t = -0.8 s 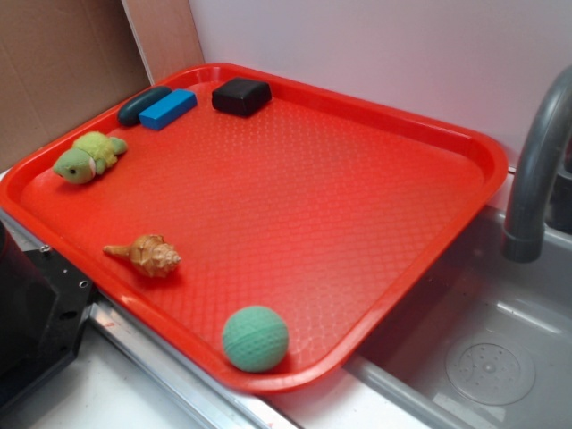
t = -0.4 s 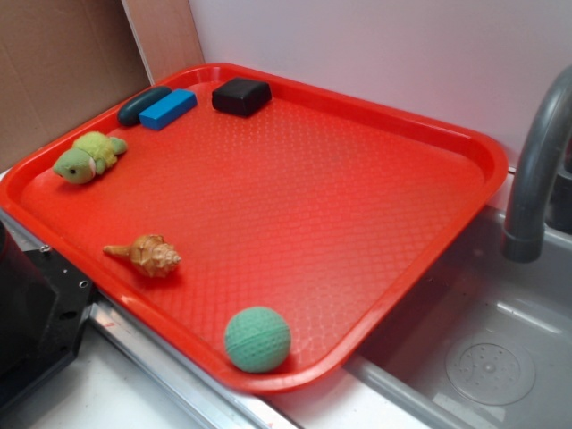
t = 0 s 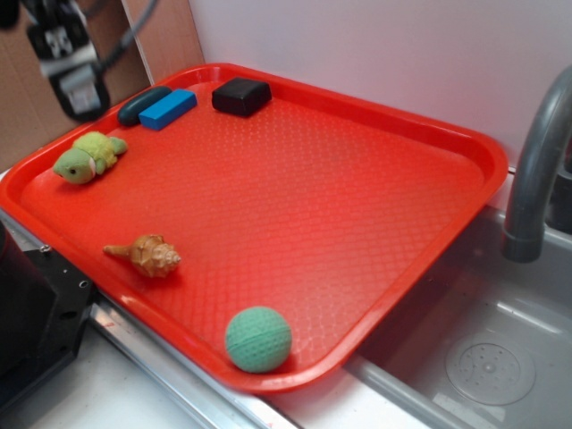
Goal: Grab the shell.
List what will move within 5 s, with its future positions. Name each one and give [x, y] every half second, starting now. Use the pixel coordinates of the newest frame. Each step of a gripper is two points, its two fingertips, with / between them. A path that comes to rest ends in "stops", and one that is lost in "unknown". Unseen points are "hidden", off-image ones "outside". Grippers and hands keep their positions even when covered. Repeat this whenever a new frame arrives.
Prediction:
orange-brown spiral seashell: [148, 255] [148, 255] [148, 255] [149, 255] [150, 254] [135, 246] [124, 194] [142, 160] [164, 182] [173, 190] [173, 190]
black robot gripper: [90, 116]/[97, 61] [111, 191]/[127, 134] [120, 233]/[139, 171] [143, 275]/[163, 212] [168, 295]/[186, 239] [164, 279]/[178, 234] [159, 209]/[164, 173] [156, 174]/[155, 133] [146, 214]/[147, 158] [143, 208]/[148, 150] [156, 185]/[164, 134]

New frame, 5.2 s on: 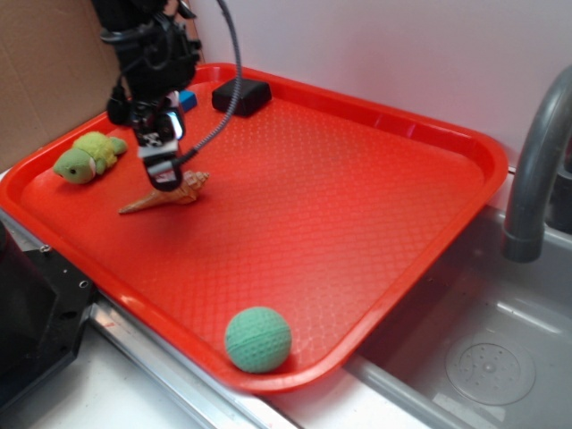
orange-brown spiral seashell: [173, 190] [149, 216] [153, 215] [153, 215] [153, 215] [153, 215] [153, 215] [153, 215] [144, 153] [162, 85] [180, 18]
black robot gripper: [168, 186]/[175, 136] [181, 234]/[191, 187] [202, 214]/[204, 182] [191, 197]/[189, 164] [113, 137]/[88, 113] [150, 174]/[92, 151] [185, 214]/[132, 189] [184, 223]/[143, 200] [178, 161]/[142, 139] [198, 97]/[162, 76] [218, 33]/[182, 13]

